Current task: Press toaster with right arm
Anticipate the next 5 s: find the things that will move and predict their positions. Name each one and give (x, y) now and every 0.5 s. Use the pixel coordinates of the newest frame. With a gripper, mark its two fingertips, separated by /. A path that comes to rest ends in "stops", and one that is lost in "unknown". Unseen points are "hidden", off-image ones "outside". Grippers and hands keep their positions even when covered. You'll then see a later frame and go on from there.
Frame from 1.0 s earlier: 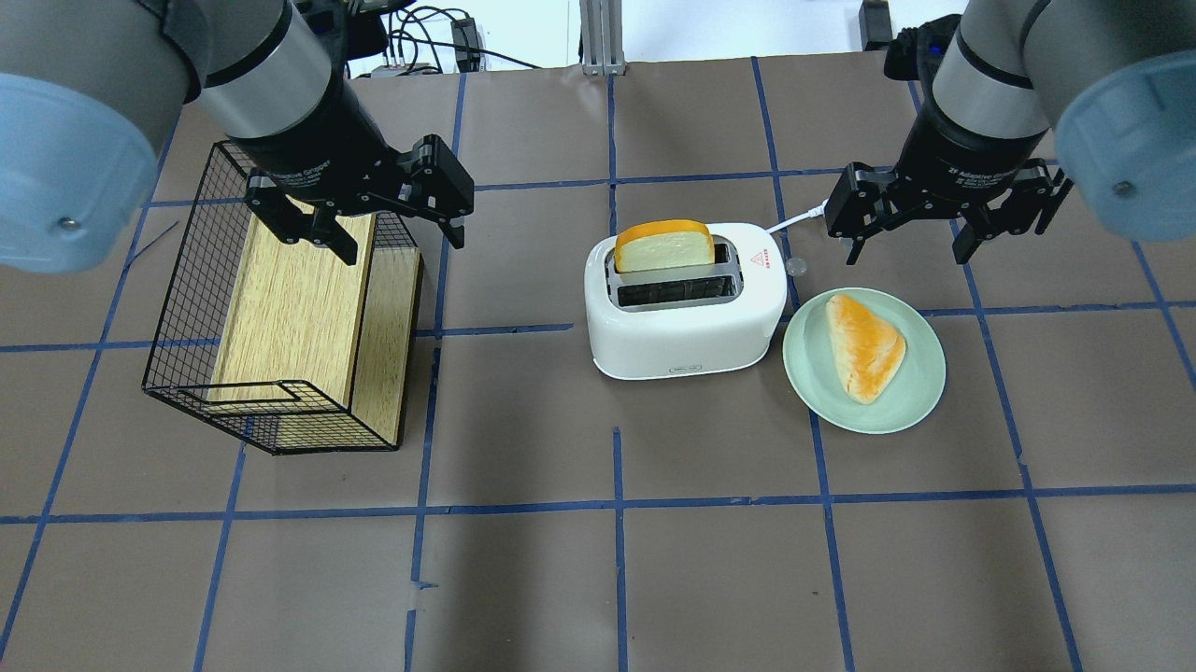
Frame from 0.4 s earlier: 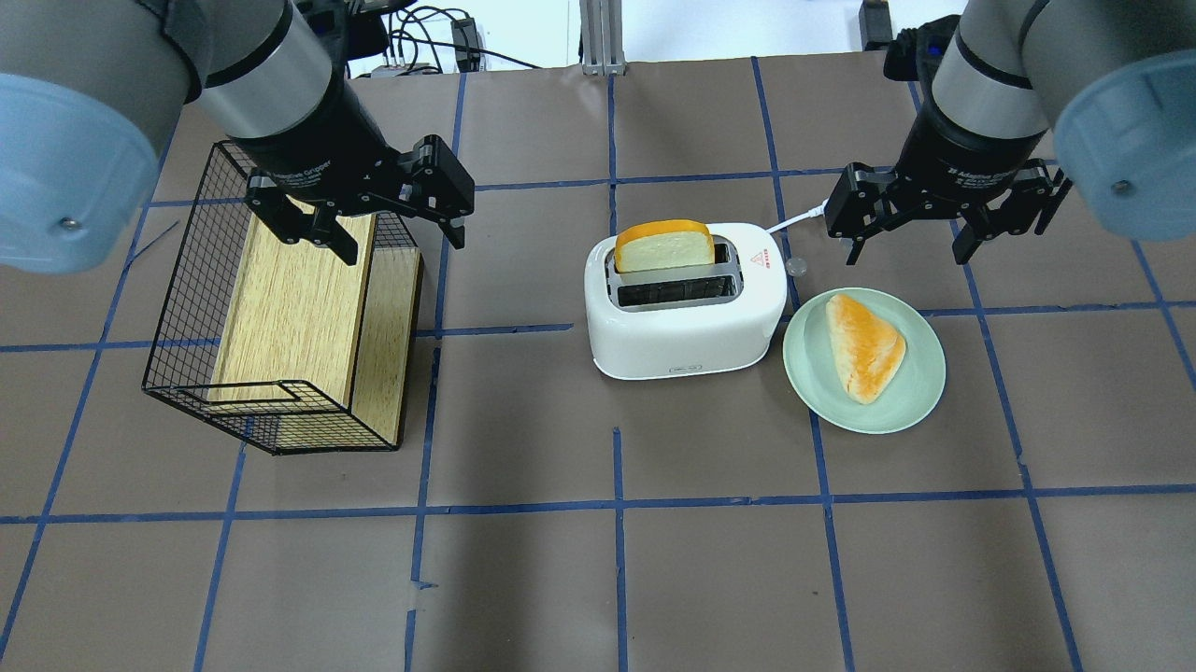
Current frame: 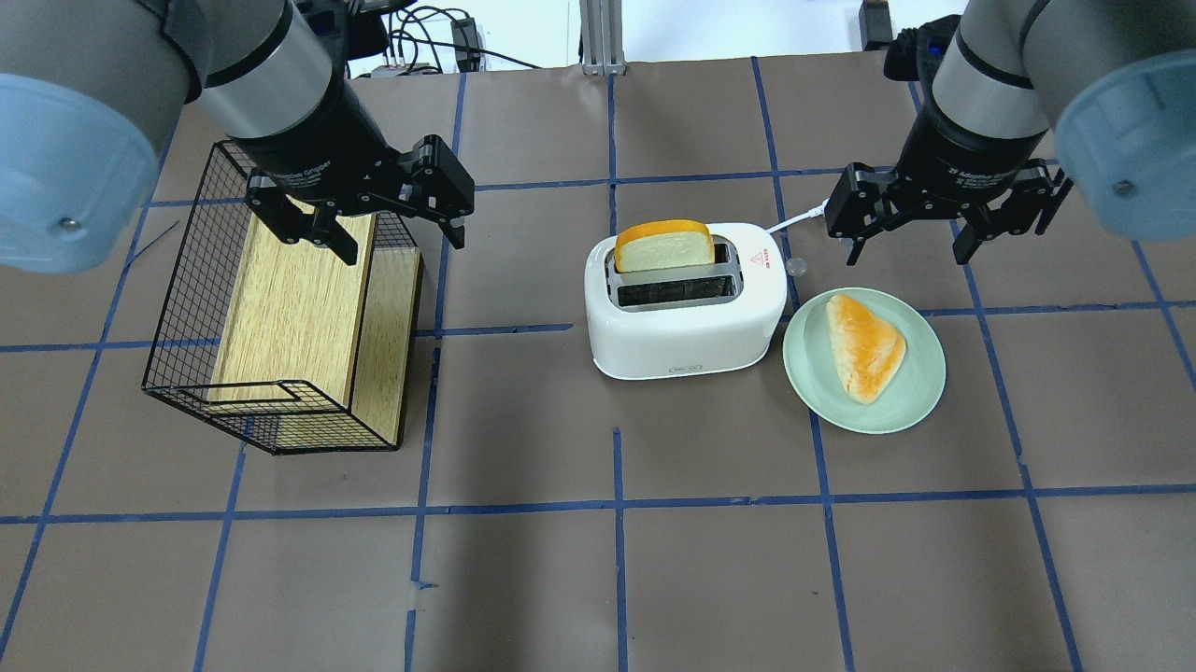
right gripper: (852, 261)/(961, 261) (850, 263)/(944, 238) (849, 262)/(885, 217) (854, 242)/(863, 224) (825, 236)/(829, 226) (819, 259)/(822, 250) (814, 276)/(817, 267) (811, 285)/(814, 277) (808, 294)/(811, 287) (822, 254)/(828, 245) (824, 237)/(835, 226)

